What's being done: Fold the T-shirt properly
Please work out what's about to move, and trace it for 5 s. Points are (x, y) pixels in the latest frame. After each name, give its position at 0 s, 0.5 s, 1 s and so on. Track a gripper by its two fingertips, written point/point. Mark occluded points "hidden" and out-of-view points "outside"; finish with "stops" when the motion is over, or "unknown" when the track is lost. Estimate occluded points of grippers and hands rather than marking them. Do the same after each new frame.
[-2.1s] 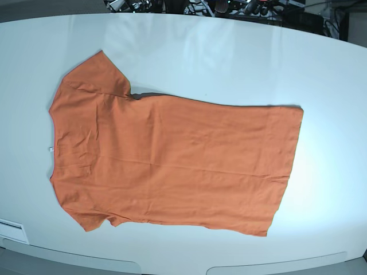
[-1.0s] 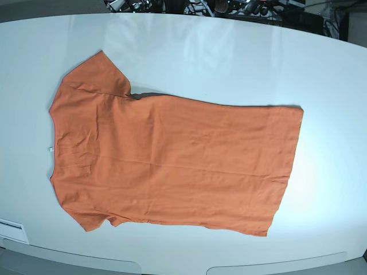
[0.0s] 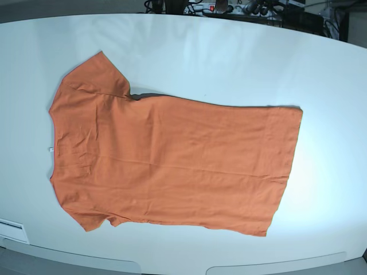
orange T-shirt: (166, 156) (166, 156) (166, 156) (166, 156) (166, 156) (166, 156) (166, 156) (166, 156) (165, 155) (153, 134) (154, 117)
robot's left gripper: outside outside (279, 44)/(279, 43) (306, 107)/(302, 89) (295, 118)/(295, 102) (282, 114)/(282, 112) (282, 114)/(282, 113) (281, 114)/(281, 113) (282, 114)/(282, 113) (279, 98)/(279, 97) (275, 66)/(275, 65)
robot's right gripper: outside outside (56, 28)/(55, 29) (68, 53)/(68, 54) (69, 54)/(68, 55) (71, 56)/(70, 56) (99, 55)/(84, 65) (105, 58)/(92, 67) (93, 64)/(92, 65) (62, 45)/(61, 46) (61, 28)/(59, 29)

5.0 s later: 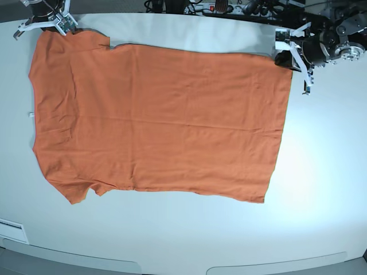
orange T-shirt: (154, 117) (150, 117) (148, 122) (150, 130) (150, 133) (149, 135) (149, 134) (149, 134) (150, 131) (147, 100) (145, 83)
robot's left gripper: (275, 66)/(275, 65) (269, 63)/(269, 61) (263, 106)/(263, 105) (267, 118)/(267, 117) (271, 132)/(270, 130) (271, 132)/(270, 131) (291, 156)/(286, 153) (256, 136)/(256, 136) (251, 110)/(251, 110) (248, 74)/(248, 74) (246, 64)/(246, 64)
robot's right gripper: (61, 28)/(59, 29) (61, 39)/(60, 40) (64, 77)/(63, 78) (59, 96)/(58, 97) (56, 109)/(54, 110) (56, 114)/(54, 114) (49, 117)/(38, 120) (64, 107)/(63, 107) (64, 85)/(63, 85) (60, 50)/(59, 51) (50, 33)/(50, 34)

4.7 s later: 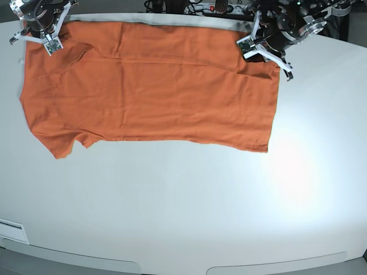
robot's left gripper: (246, 63)/(246, 63) (249, 69)/(249, 68) (278, 121)/(278, 121) (314, 164)/(314, 164) (284, 158)/(272, 155) (270, 147)/(257, 143) (259, 144)/(247, 139) (252, 139)/(251, 139) stops
robot's right gripper: (57, 37)/(56, 37) (42, 37)/(41, 38) (38, 58)/(37, 58) (39, 60)/(38, 60) (39, 61)/(38, 61) (38, 63)/(37, 63) (38, 63)/(37, 63) (40, 68)/(39, 68) (56, 126)/(46, 129) (61, 158)/(51, 157) (63, 161)/(62, 160)

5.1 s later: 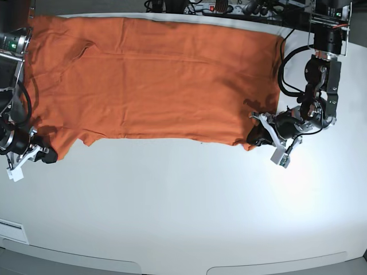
orange T-shirt: (145, 81) (146, 90) (145, 80) (142, 75) (140, 71) (139, 68) (140, 68) (140, 68) (141, 72) (143, 90) (151, 109)
robot's left gripper: (251, 141)/(250, 140) (247, 155)/(247, 154) (249, 130)/(249, 129) (247, 100)/(246, 98) (254, 90)/(254, 88) (262, 79)/(252, 55) (260, 71)/(260, 70) (260, 71)/(259, 70) (247, 65)/(247, 64) (253, 86)/(253, 86) (259, 116)/(259, 116)
robot's right gripper: (58, 163)/(57, 162) (53, 163)/(53, 163) (39, 131)/(38, 131) (42, 112)/(41, 112) (40, 104)/(39, 104) (48, 100)/(36, 107) (63, 95)/(63, 95) (61, 81)/(60, 81) (66, 76)/(65, 76) (61, 87)/(60, 87) (78, 107)/(77, 107)

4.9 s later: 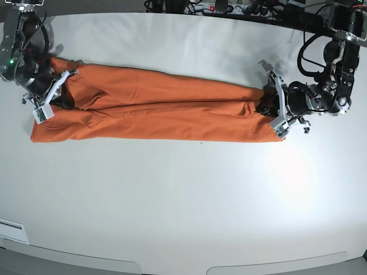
orange T-shirt: (150, 107) (152, 114) (153, 114) (154, 114) (154, 114) (154, 114) (150, 114) (150, 115) (154, 115) (155, 117) (153, 121)
robot's left gripper: (261, 112)/(260, 111) (259, 117)/(258, 116) (284, 141)/(267, 123) (305, 155)/(286, 143) (323, 128)/(304, 127) (293, 127)/(281, 127) (264, 127)/(252, 124) (258, 130)/(256, 129) (265, 132)/(263, 132) (264, 133)/(262, 133) (260, 142)/(259, 141)
robot's right gripper: (75, 102)/(75, 102) (73, 113)/(72, 113) (79, 111)/(77, 112) (61, 131)/(52, 136) (33, 121)/(25, 123) (33, 119)/(25, 121) (34, 119)/(26, 122) (30, 123)/(29, 123) (69, 112)/(69, 113) (77, 110)/(76, 110) (78, 109)/(78, 109)

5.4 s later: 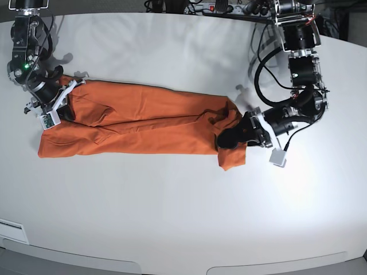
orange T-shirt: (140, 121) (133, 121) (126, 121) (125, 121) (126, 120) (138, 118) (147, 119) (148, 119) (148, 120) (149, 122) (151, 121)
robot's left gripper: (223, 146)/(221, 145) (174, 141)/(172, 140) (168, 155)/(156, 147) (162, 146)/(161, 146) (174, 130)/(174, 130) (202, 122)/(202, 122) (210, 123)/(209, 123) (210, 123)/(210, 122) (210, 123)/(209, 122) (209, 123)/(209, 123) (204, 121)/(204, 121)
robot's right gripper: (78, 109)/(78, 109) (79, 108)/(78, 109) (79, 108)/(79, 108) (80, 107)/(79, 108) (78, 115)/(77, 115) (38, 138)/(22, 138) (55, 112)/(46, 110) (93, 114)/(83, 116) (97, 125)/(86, 126) (98, 129)/(95, 129) (97, 128)/(95, 128)

